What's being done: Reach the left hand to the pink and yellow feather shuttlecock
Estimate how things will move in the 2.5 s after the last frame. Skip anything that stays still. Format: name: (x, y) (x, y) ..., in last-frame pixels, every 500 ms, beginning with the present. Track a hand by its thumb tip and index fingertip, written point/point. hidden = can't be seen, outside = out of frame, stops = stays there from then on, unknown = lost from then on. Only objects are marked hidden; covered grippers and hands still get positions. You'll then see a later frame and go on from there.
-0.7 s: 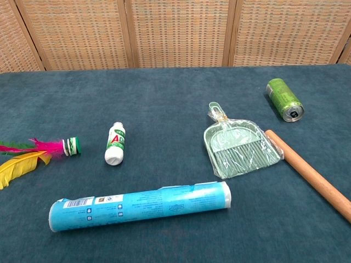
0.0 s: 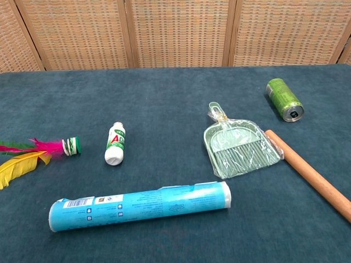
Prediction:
pink and yellow feather shuttlecock: (34, 155) (34, 155) (34, 155) (33, 153) (20, 121) (26, 113)
left robot hand: outside outside (0, 152)/(2, 142) (0, 149)/(1, 141) (0, 105)/(2, 98) (0, 97)/(4, 91)

